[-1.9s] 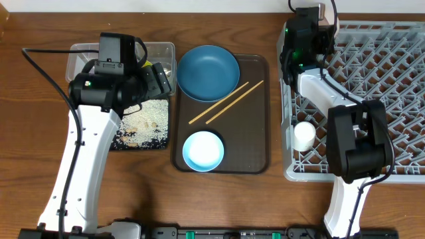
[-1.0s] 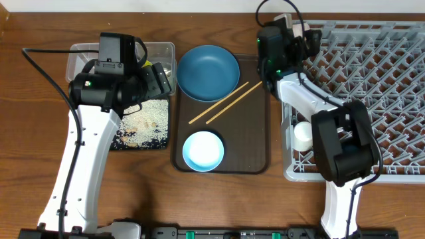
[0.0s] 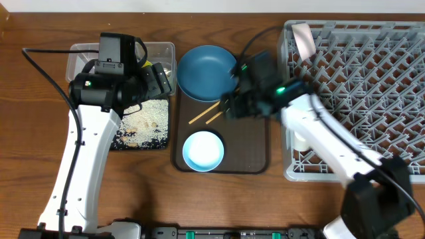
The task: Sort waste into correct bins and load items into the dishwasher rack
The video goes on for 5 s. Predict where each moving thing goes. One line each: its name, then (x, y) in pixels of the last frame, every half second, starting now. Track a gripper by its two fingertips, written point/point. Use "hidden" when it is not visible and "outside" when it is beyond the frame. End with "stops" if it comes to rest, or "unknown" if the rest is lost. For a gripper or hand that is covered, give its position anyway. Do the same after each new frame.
light blue bowl: (203, 151) (213, 140) (222, 128) (242, 113) (279, 93) (315, 74) (324, 71) (313, 81) (306, 87) hidden hidden
robot's right gripper: (216, 114)/(237, 110) (209, 145)/(224, 144) (222, 145)/(222, 145) (300, 73)/(300, 73) (355, 58)/(355, 58) (336, 56)/(336, 56) (324, 62)/(324, 62) (306, 74)/(320, 59) (295, 60)/(321, 45) (239, 59)/(273, 51) (226, 60)/(254, 58)

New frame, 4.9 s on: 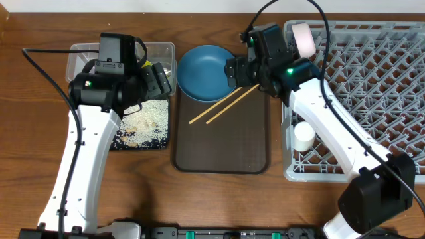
dark blue plate: (208, 73) (208, 75) (208, 76) (209, 78) (226, 53) hidden hidden (422, 56) (422, 54) (413, 53) (396, 52)
robot's right gripper: (226, 68)/(253, 66) (229, 66)/(243, 67) (235, 71)/(241, 71) (239, 80)/(239, 80) (256, 61)/(256, 61) (411, 15)/(411, 15) outside outside outside (420, 27)/outside (388, 23)/(402, 8)

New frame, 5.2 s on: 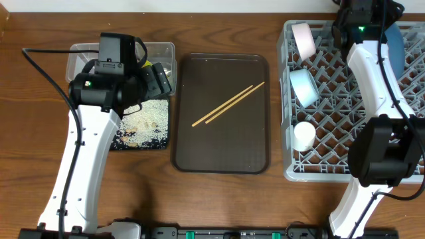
dark blue plate: (388, 52) (362, 74) (361, 74) (361, 74) (361, 74) (361, 74) (361, 74) (361, 74) hidden hidden hidden
wooden chopstick: (222, 106) (222, 106) (222, 106) (222, 106) (222, 106) (214, 98) (209, 93) stops
wooden chopstick: (234, 102) (234, 102) (234, 102) (234, 102) (234, 102) (234, 104) (234, 105) (264, 87) (322, 78) (335, 97) (331, 104)
robot's right gripper: (384, 23)/(406, 5) (351, 11)/outside (281, 34)/(316, 22) (232, 82)/(248, 82) (224, 108)/(237, 110) (229, 108)/(232, 109) (230, 115)/(230, 115) (250, 79)/(250, 79) (334, 84)/(334, 84) (336, 104)/(336, 104) (342, 105)/(347, 105)

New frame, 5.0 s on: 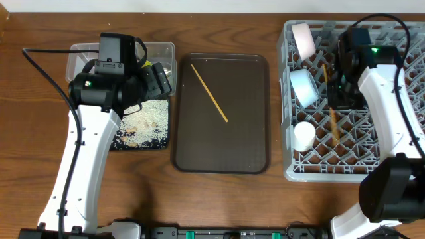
wooden chopstick: (210, 93) (210, 93) (210, 93) (210, 93) (210, 93) (207, 94) (211, 104) (255, 71) (303, 78) (330, 92) (330, 93)
wooden chopstick: (331, 104) (324, 112) stops
robot's right gripper: (342, 105)/(347, 105) (332, 95)/(343, 95) (254, 68)/(266, 64) (223, 81)/(233, 76) (214, 104)/(222, 99) (211, 110)/(215, 107) (223, 119)/(223, 119) (252, 85)/(252, 85) (322, 97)/(322, 97) (331, 106)/(331, 106) (336, 108)/(336, 108)

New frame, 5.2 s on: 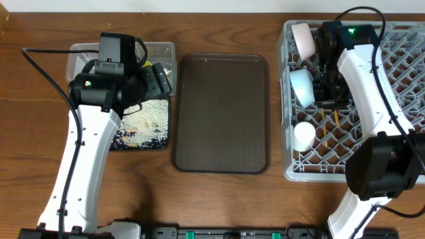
wooden chopstick: (331, 93) (337, 108) (335, 125) (335, 122) (335, 120) stops
robot's left gripper: (136, 92)/(165, 80) (136, 92)/(165, 80) (136, 92)/(165, 80) (136, 92)/(165, 80) (136, 92)/(165, 80) (136, 92)/(165, 80) (136, 92)/(165, 81) (136, 92)/(165, 81) (136, 92)/(165, 81) (136, 92)/(165, 81) (135, 82)/(165, 74)
robot's right gripper: (335, 110)/(335, 110) (339, 123)/(339, 123) (330, 120)/(339, 120) (314, 102)/(352, 94) (334, 143)/(384, 130) (340, 115)/(394, 106) (311, 126)/(350, 121) (305, 138)/(342, 133) stops

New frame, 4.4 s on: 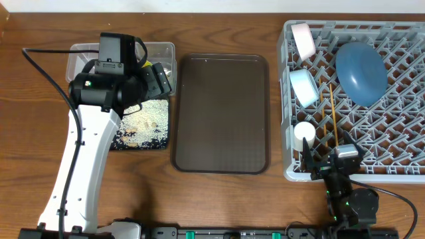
robot's left gripper: (136, 92)/(165, 81) (134, 91)/(164, 80) (117, 92)/(149, 90) (119, 130)/(150, 129) (121, 136)/(151, 135) stops

